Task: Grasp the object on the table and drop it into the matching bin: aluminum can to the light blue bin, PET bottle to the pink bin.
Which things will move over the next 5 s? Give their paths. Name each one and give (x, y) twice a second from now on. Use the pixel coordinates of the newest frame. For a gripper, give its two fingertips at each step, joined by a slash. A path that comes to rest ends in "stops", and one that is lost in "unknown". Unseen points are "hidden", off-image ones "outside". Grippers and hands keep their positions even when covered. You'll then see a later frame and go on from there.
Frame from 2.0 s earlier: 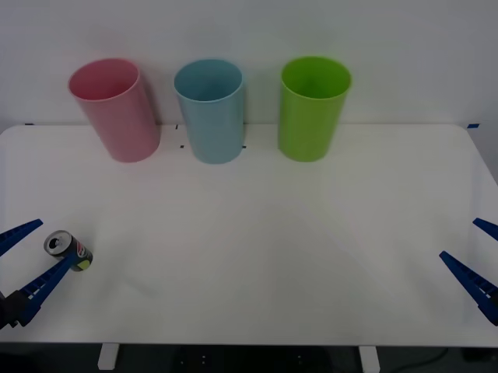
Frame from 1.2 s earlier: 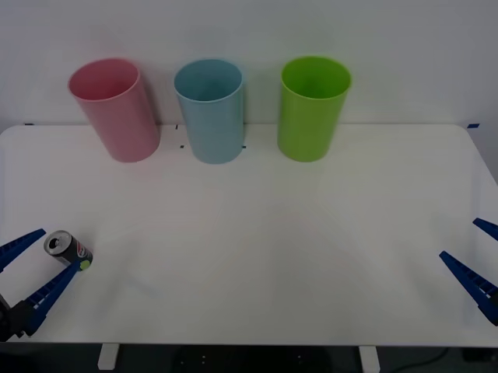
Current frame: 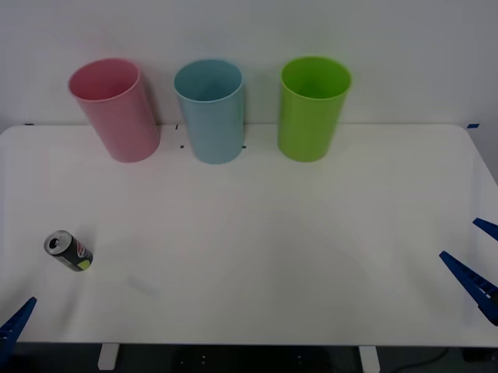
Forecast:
black Pepsi can: (68, 251) (68, 251) (68, 251) (68, 251) (68, 251) (68, 251) (68, 251) (70, 247) (72, 241) (91, 210) (97, 172)
robot's left gripper: (32, 302)/outside (37, 293)/outside (58, 280)/(13, 273) (78, 269)/(35, 262) (89, 258)/(46, 251) (98, 247)/(57, 240) (101, 244)/(62, 238) (84, 241)/(75, 240) (83, 235)/(80, 235) (104, 203)/(101, 202) (110, 165)/(107, 164)

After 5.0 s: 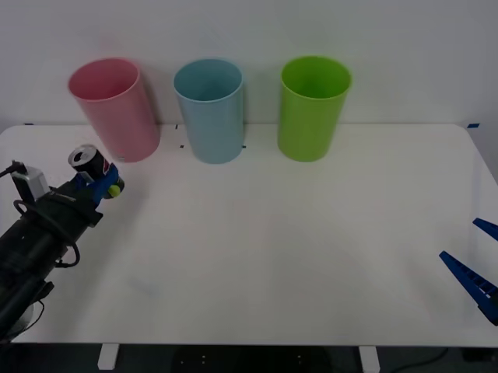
black Pepsi can: (97, 172) (100, 130) (112, 79) (138, 61) (165, 43) (186, 30) (194, 29) (195, 28) hidden hidden hidden
robot's left gripper: (110, 165)/(107, 164) (114, 123)/(111, 122) (125, 72)/(122, 72) (151, 46)/(148, 46) (176, 30)/(173, 30) (196, 24)/(193, 24) (203, 23)/(200, 24) (218, 21)/(187, 24) (224, 20)/(182, 25) (214, 23)/(175, 30) (190, 41)/(152, 45)

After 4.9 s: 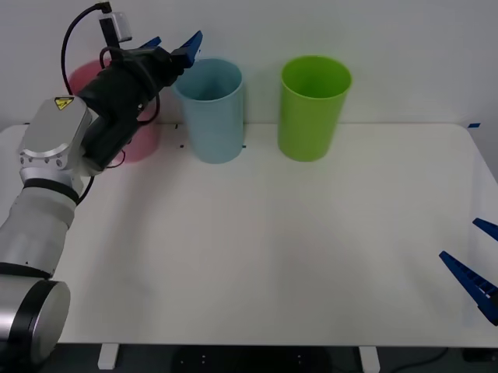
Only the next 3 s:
robot's left gripper: (198, 34)/(161, 39) (168, 61)/(130, 61) (131, 97)/(92, 89) (98, 136)/(61, 120) (74, 169)/(35, 149) (53, 205)/(12, 181) (45, 222)/(4, 200)

